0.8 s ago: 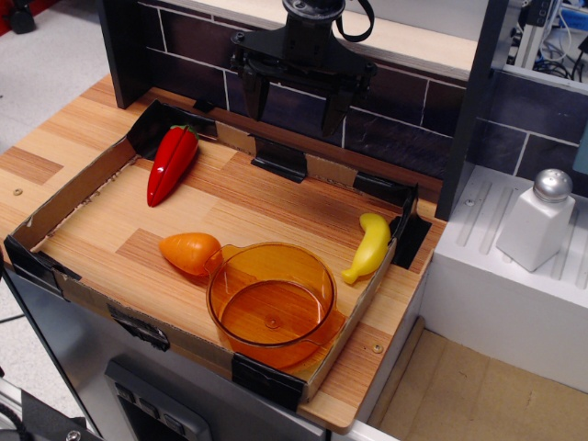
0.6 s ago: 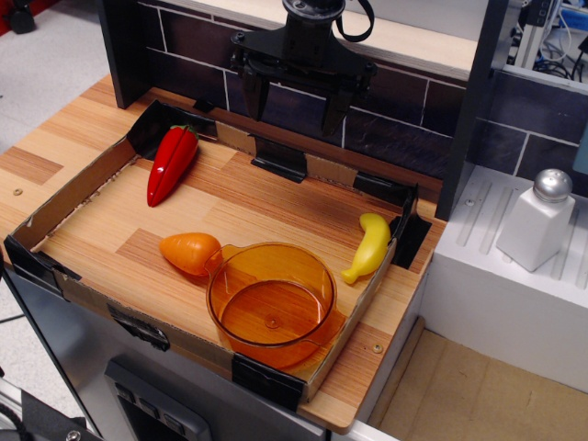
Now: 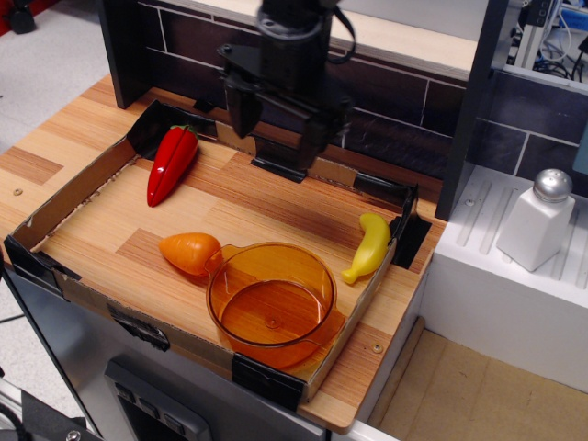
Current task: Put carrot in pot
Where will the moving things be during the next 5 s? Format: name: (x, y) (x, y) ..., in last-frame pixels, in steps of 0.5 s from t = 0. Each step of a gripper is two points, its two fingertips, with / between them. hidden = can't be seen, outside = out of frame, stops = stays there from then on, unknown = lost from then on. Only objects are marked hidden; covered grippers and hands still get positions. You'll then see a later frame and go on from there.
orange toy carrot: (192, 253) (192, 253) (192, 253) (192, 253) (192, 253) (193, 251) (209, 237) (228, 221) (246, 204) (265, 258) (274, 306)
black robot gripper: (242, 137)/(303, 169) (200, 151)/(223, 200) (215, 170)/(203, 216) (231, 189)/(183, 232) (229, 210)/(175, 253) (232, 232)/(182, 276) (246, 228)/(203, 270) (263, 216)/(227, 257) (279, 204)/(250, 243) (293, 206)/(265, 247) (294, 166)/(267, 211)

